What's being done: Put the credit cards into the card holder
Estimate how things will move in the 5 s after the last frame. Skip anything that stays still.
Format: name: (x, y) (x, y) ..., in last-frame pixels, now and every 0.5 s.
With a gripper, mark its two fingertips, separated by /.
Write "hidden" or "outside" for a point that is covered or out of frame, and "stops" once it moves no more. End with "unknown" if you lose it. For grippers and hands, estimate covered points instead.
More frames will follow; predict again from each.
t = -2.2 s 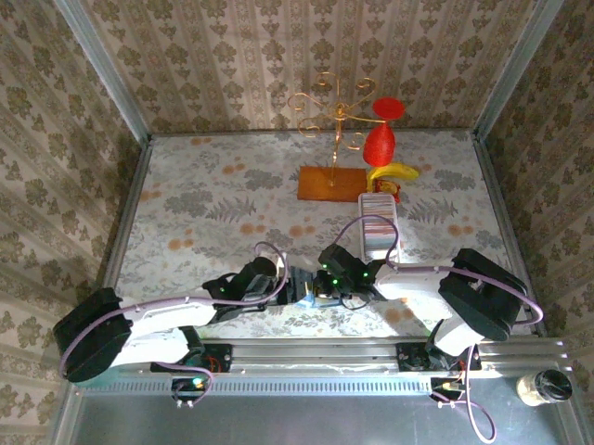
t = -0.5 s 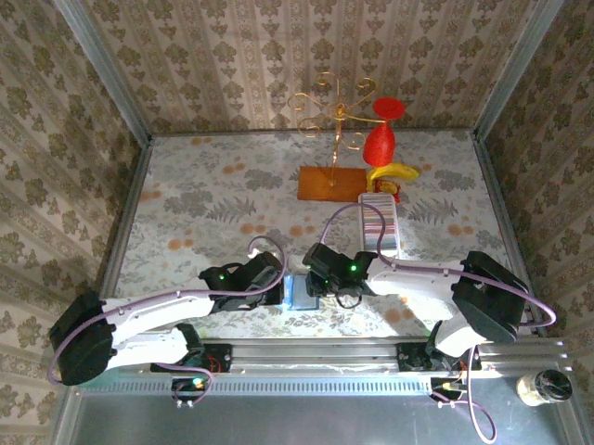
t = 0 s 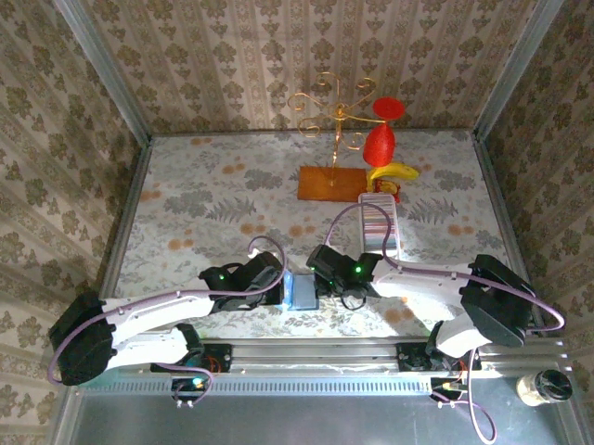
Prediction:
robot's left gripper: (279, 290)/(280, 290) (298, 291)/(305, 292) (310, 295)/(315, 295) (302, 299)/(302, 299) stops

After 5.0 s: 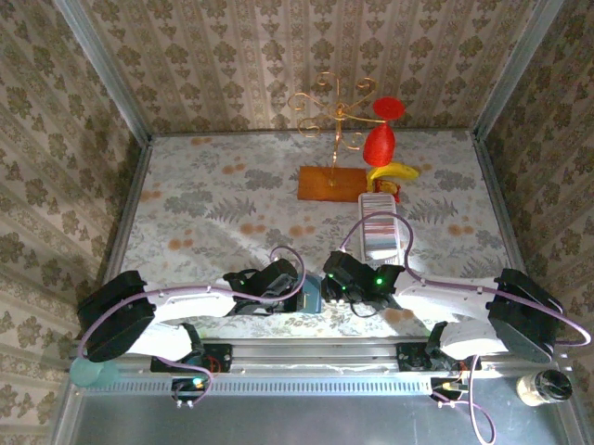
robot's left gripper: (302, 301)/(302, 301) (302, 301)/(303, 301) (304, 300)/(304, 300) (305, 300)/(305, 300) (304, 300)/(305, 300) (303, 299)/(303, 299) (299, 300)/(299, 300) (283, 296)/(283, 296) (268, 291)/(276, 290) (222, 243)/(254, 237) (149, 246)/(181, 231)
robot's right gripper: (326, 289)/(330, 289) (327, 289)/(327, 289) (314, 291)/(314, 291) (312, 291)/(312, 291) (311, 291)/(311, 291) (309, 291)/(309, 291) (309, 291)/(309, 291) (309, 290)/(309, 290) (303, 284)/(314, 285) (318, 241)/(344, 240) (406, 224)/(442, 226)

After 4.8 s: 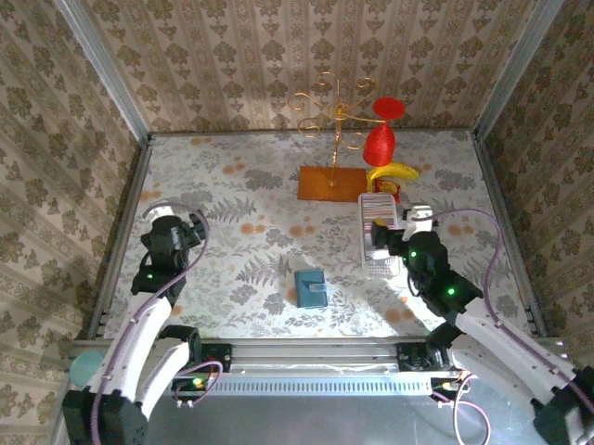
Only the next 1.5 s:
robot's left gripper: (160, 228)/(194, 214) (159, 240)/(190, 229) (177, 216)/(208, 214) (178, 211)/(209, 209)
robot's right gripper: (379, 220)/(414, 218) (402, 222)/(435, 222) (395, 210)/(426, 209) (395, 208)/(426, 207)

